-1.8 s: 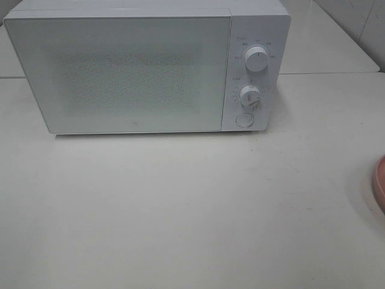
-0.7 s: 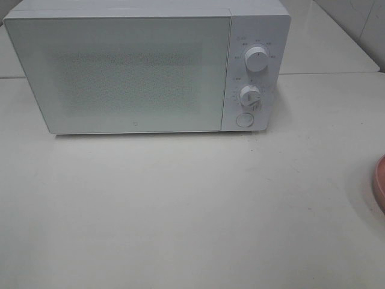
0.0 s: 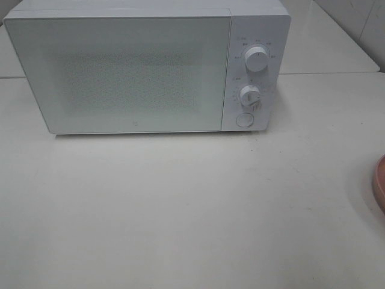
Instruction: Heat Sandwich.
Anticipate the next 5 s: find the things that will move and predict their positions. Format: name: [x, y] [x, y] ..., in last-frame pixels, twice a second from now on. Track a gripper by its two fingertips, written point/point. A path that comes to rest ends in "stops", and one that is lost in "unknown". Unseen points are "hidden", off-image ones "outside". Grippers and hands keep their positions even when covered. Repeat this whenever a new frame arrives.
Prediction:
black robot gripper: outside outside [378, 75]/[381, 75] [373, 77]/[376, 77] [359, 82]/[362, 82] [324, 103]/[328, 103] [292, 123]/[296, 123] [274, 131]/[277, 131] [271, 131]/[274, 132] [273, 131]/[276, 134] [279, 136]/[279, 139]

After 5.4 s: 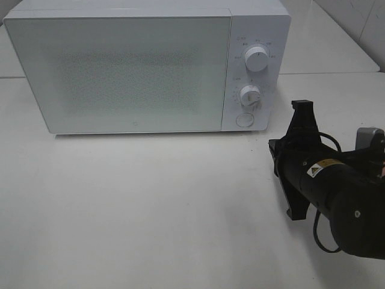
white microwave door: [125, 75] [125, 75] [125, 75] [125, 75] [125, 75] [125, 75] [125, 75] [125, 76] [99, 115] [74, 137] [68, 141]
black robot gripper: [276, 144]/[276, 148] [268, 137]/[268, 141] [259, 131]/[259, 135] [251, 125]/[251, 128] [249, 121]/[249, 125] [246, 120]/[246, 123] [245, 119]/[245, 122] [243, 118]/[243, 121] [243, 119]/[243, 122] [243, 119]/[243, 122] [245, 123]/[245, 126]

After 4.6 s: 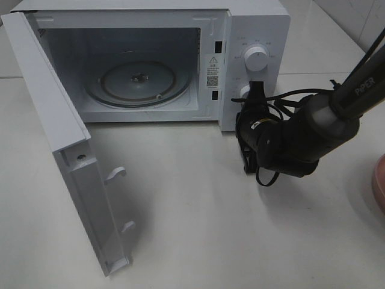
black robot gripper: [243, 119]/[243, 122] [245, 124]/[245, 128] [247, 129]/[247, 133] [247, 140]/[248, 143] [259, 156]/[261, 158] [290, 164]/[296, 163] [325, 171]/[335, 165] [360, 178]/[374, 168] [367, 189]/[383, 175] [369, 198]/[384, 181] [373, 203]/[384, 185]

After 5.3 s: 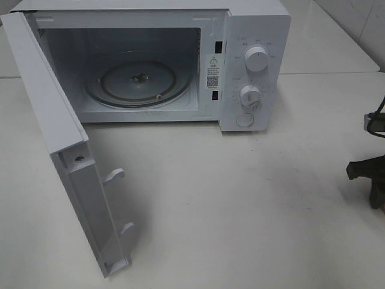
pink plate with sandwich: [384, 187] hidden hidden hidden hidden [384, 188] [384, 189] [367, 183] [337, 171] [300, 161] [255, 153]
black robot gripper: [375, 206]/[384, 187] [383, 204]/[384, 191] [384, 209]/[384, 197] [384, 213]/[384, 201] [379, 208]/[382, 196] [375, 204]/[379, 192] [360, 203]/[365, 190] [340, 200]/[343, 186] [324, 193]/[325, 180] [305, 187]/[306, 174] [277, 180]/[279, 168]

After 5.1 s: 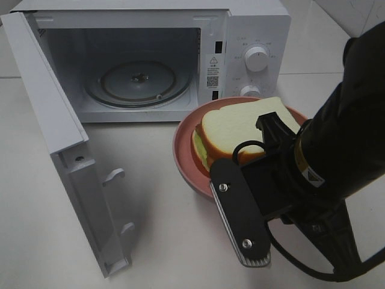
pink plate with sandwich: [245, 151] [227, 148] [221, 138] [209, 128] [193, 127] [175, 121] [156, 108] [147, 103] [142, 91] [146, 83] [146, 79]
black robot gripper: [272, 179]/[274, 167] [260, 173]/[262, 161] [261, 159]/[263, 148] [250, 147]/[253, 137] [232, 146]/[235, 136] [211, 139]/[213, 130] [189, 126]/[191, 117] [176, 119]/[178, 111] [165, 106]/[166, 99] [161, 99]/[162, 92] [157, 96]/[158, 88]

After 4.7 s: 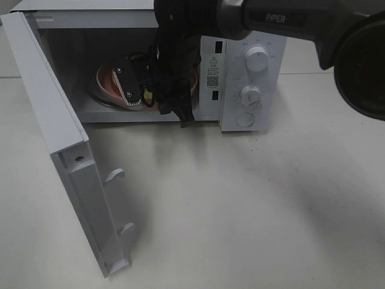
black robot gripper: [159, 98]/[161, 91] [156, 94]/[157, 87] [155, 97]/[156, 90] [154, 103]/[155, 81] [160, 105]/[161, 79] [174, 115]/[175, 84] [195, 131]/[197, 96] [219, 154]/[222, 115] [248, 177]/[256, 137] [278, 195]/[299, 159] [338, 213]/[369, 180]

